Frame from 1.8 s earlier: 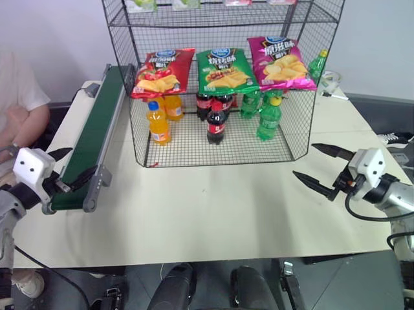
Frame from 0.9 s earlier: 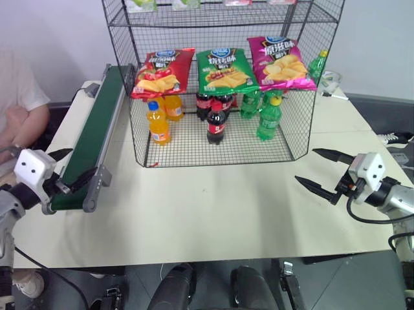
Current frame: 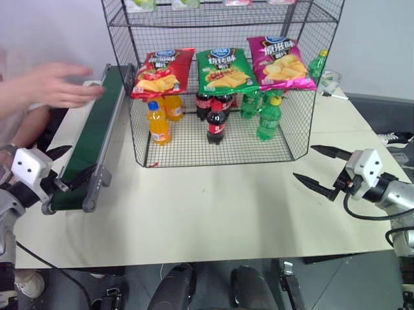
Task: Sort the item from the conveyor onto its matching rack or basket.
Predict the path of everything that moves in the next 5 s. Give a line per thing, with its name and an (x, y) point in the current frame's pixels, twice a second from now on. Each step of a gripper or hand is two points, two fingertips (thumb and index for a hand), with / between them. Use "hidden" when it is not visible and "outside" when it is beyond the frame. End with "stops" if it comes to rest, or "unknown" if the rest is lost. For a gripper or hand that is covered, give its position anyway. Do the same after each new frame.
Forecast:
red chip bag: (163, 73) (164, 71) (134, 58) (104, 44) (107, 62) (103, 77) (98, 87) (95, 103) (91, 118) (84, 133) (77, 149)
left gripper: (72, 146)/(97, 163) (78, 151)/(102, 168) (80, 150)/(104, 168) (82, 149)/(105, 167) (83, 152)/(106, 170) (82, 156)/(107, 173) (80, 157)/(105, 174) (77, 161)/(102, 178) (62, 164)/(90, 183) (44, 181)/(71, 202) (40, 199)/(62, 221)
right gripper: (310, 147)/(292, 173) (310, 147)/(292, 173) (307, 147)/(290, 173) (305, 147)/(288, 174) (302, 146)/(286, 173) (298, 145)/(282, 172) (294, 145)/(279, 172) (292, 144)/(276, 171) (282, 150)/(269, 178) (254, 169)/(248, 201) (233, 179)/(232, 213)
human hand: (92, 70)/(105, 90) (148, 71)/(160, 90) (119, 58)/(125, 70) (90, 44)/(90, 51) (94, 58)/(93, 69) (87, 69)/(82, 80) (79, 80)/(75, 87) (60, 93)/(61, 101) (34, 109)/(34, 118) (18, 118)/(16, 129) (17, 119)/(16, 129)

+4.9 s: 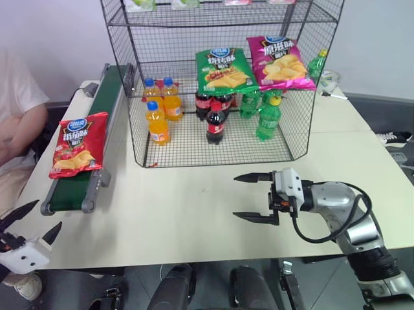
red chip bag: (80, 145) (68, 162) (56, 179) (43, 189) (39, 189) (47, 180) (55, 162) (61, 141) (70, 123) (98, 106) (135, 83)
left gripper: (39, 200)/(62, 222) (41, 198)/(63, 219) (42, 197)/(64, 217) (47, 201)/(60, 210) (49, 203)/(52, 203) (50, 189)/(53, 190) (55, 168)/(58, 170) (61, 146)/(65, 148) (69, 126)/(74, 129) (100, 109)/(105, 112) (146, 83)/(150, 85)
right gripper: (234, 179)/(232, 213) (232, 179)/(231, 213) (231, 179)/(230, 212) (232, 177)/(230, 210) (234, 175)/(231, 207) (235, 175)/(232, 206) (235, 174)/(232, 205) (235, 173)/(231, 204) (236, 173)/(231, 203) (241, 162)/(234, 191) (252, 138)/(238, 164)
human hand: (17, 119)/(16, 129) (18, 118)/(16, 129) (19, 117)/(17, 129) (19, 117)/(16, 129) (19, 118)/(16, 129) (19, 118)/(16, 129) (19, 118)/(16, 129) (19, 118)/(16, 129) (19, 118)/(16, 129) (22, 116)/(18, 128) (26, 114)/(22, 126)

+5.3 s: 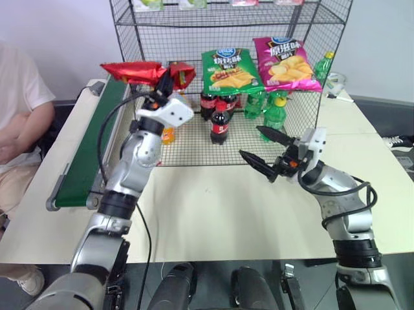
red chip bag: (149, 74) (152, 63) (157, 67) (155, 64) (155, 64) (154, 66) (158, 67) (162, 69) (166, 68) (169, 65) (167, 68)
left gripper: (169, 68)/(172, 71) (170, 59)/(173, 62) (176, 68)/(180, 72) (169, 68)/(180, 74) (184, 58)/(199, 75) (176, 60)/(193, 77) (149, 61)/(169, 79) (122, 61)/(144, 81) (140, 58)/(157, 79) (158, 68)/(163, 74) (162, 71)/(165, 73)
right gripper: (256, 127)/(239, 150) (256, 129)/(238, 153) (255, 132)/(238, 157) (254, 134)/(237, 158) (252, 134)/(235, 159) (251, 135)/(234, 159) (250, 136)/(233, 161) (249, 137)/(232, 162) (247, 138)/(231, 163) (245, 138)/(229, 163) (252, 128)/(233, 151)

